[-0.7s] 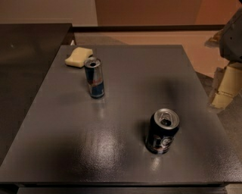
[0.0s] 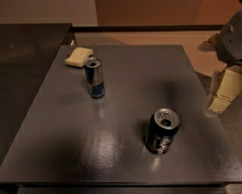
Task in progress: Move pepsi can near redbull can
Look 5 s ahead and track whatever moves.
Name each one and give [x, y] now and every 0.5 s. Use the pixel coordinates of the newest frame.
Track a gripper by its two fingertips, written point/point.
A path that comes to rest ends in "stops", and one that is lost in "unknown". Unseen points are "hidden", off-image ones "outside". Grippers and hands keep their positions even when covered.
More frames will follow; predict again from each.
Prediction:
dark Pepsi can: [162, 131] [162, 131] [162, 131] [162, 131] [162, 132] [160, 129] [155, 121] [141, 106] [130, 98] [121, 92] [116, 89]
robot gripper: [199, 48]/[209, 114] [184, 63]/[200, 135] [169, 78]/[191, 154] [161, 90]/[184, 164] [157, 102]/[172, 156] [153, 108]/[160, 141] [149, 100]/[153, 130] [138, 85]/[136, 112] [129, 79]/[123, 103] [121, 74]/[113, 96] [116, 71]/[108, 92]

